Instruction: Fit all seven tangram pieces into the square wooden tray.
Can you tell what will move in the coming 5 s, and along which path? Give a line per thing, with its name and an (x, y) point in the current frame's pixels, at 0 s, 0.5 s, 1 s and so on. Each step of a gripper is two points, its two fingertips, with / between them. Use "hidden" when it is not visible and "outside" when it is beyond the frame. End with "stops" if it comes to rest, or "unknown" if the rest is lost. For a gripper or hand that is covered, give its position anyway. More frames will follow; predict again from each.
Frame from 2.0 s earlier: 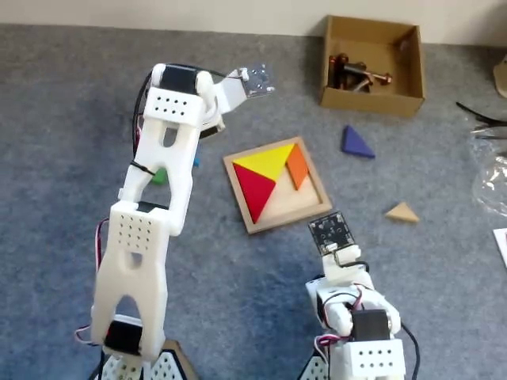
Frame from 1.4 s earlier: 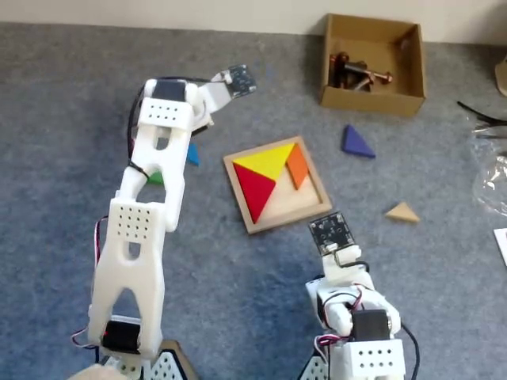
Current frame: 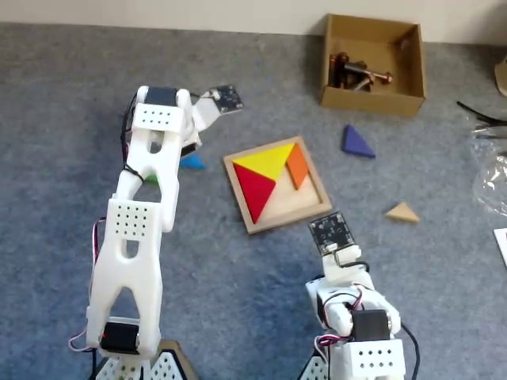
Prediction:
light blue triangle: (190, 161) (194, 166) (202, 179) (210, 194) (227, 220) (238, 236) (242, 240) stops
left gripper: (175, 150)/(180, 156) (179, 155)/(183, 161) (189, 167)/(193, 172) (199, 179)/(203, 184) (216, 205)/(220, 211) (231, 219)/(234, 225) (241, 231)/(241, 238) (243, 234)/(239, 249) (244, 224)/(237, 251) (242, 221)/(241, 232) (243, 221)/(242, 234)

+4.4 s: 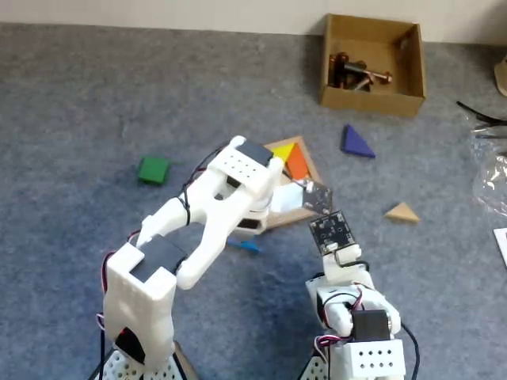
left gripper: (242, 222)/(241, 232) (243, 220)/(242, 233) (242, 222)/(242, 239) (242, 222)/(241, 244) (244, 222)/(238, 263) (248, 218)/(247, 255) (246, 221)/(245, 258) (245, 226)/(243, 262) (241, 235)/(237, 262) (238, 234)/(238, 256) (232, 227)/(235, 235)
right gripper: (330, 277)/(337, 275) (330, 277)/(337, 275) (334, 277)/(341, 275) (358, 277)/(365, 277) (383, 283)/(390, 284) stops

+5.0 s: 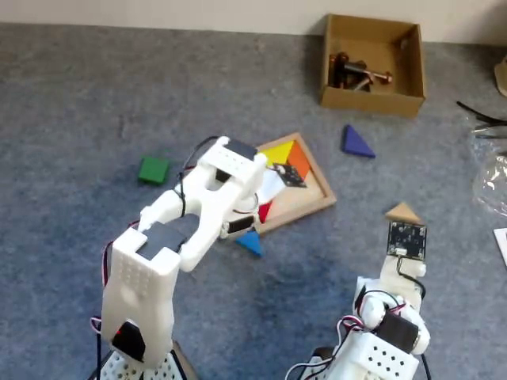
square wooden tray: (279, 181) (279, 181) (279, 181) (278, 179) (277, 175) (275, 170) stops
large yellow triangle: (269, 159) (269, 159) (269, 159) (269, 157) (270, 153) (273, 148) stops
large red triangle: (258, 189) (258, 189) (258, 189) (257, 186) (254, 180) (252, 171) (250, 165) stops
left gripper: (232, 227)/(235, 235) (249, 222)/(251, 229) (268, 227)/(270, 234) (273, 228)/(275, 235) (268, 221)/(270, 228) (248, 213)/(251, 219) (226, 204)/(229, 211) (236, 201)/(240, 207) (256, 224)/(259, 231) (269, 243)/(271, 250) (270, 245)/(272, 252)

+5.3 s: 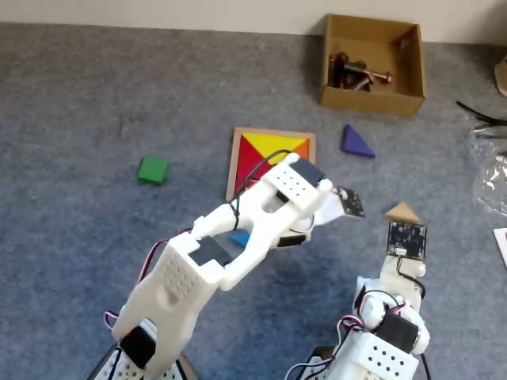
light blue triangle: (248, 241) (242, 238) (237, 237) stops
left gripper: (270, 247)/(273, 254) (262, 240)/(265, 248) (254, 232)/(257, 239) (252, 216)/(251, 226) (246, 211)/(237, 236) (238, 218)/(220, 264) (239, 217)/(222, 261) (239, 214)/(224, 257) (239, 216)/(227, 254) (243, 220)/(231, 255) (245, 222)/(233, 257)

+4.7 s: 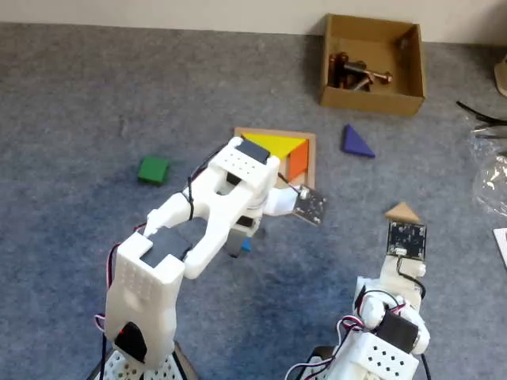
light blue triangle: (237, 237) (237, 237) (238, 237) (239, 235) (240, 233) (246, 220) (261, 190) (264, 173) (264, 170) (264, 173) (268, 175)
left gripper: (245, 222)/(233, 256) (245, 222)/(233, 257) (244, 223)/(234, 252) (244, 224)/(236, 247) (244, 224)/(237, 244) (248, 212)/(247, 232) (257, 184)/(269, 203) (256, 168)/(274, 180) (255, 166)/(274, 175) (254, 170)/(274, 177) (259, 172)/(279, 178)

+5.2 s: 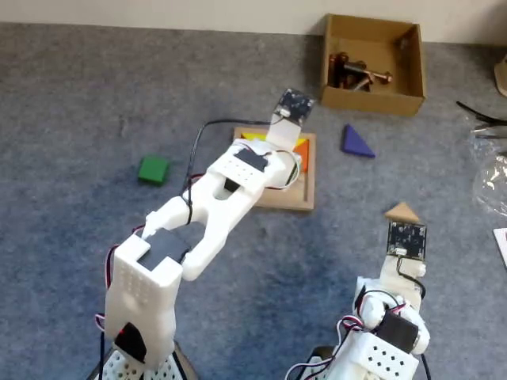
light blue triangle: (270, 176) (270, 177) (270, 178) (271, 177) (272, 177) (279, 170) (283, 167) stops
left gripper: (261, 173)/(280, 179) (261, 173)/(292, 183) (261, 173)/(312, 173) (260, 179)/(288, 181) (259, 184)/(265, 190) (267, 176)/(272, 182) (271, 171)/(277, 177) (273, 168)/(278, 173) (259, 157)/(266, 163) (207, 146)/(220, 153) (159, 153)/(194, 164)

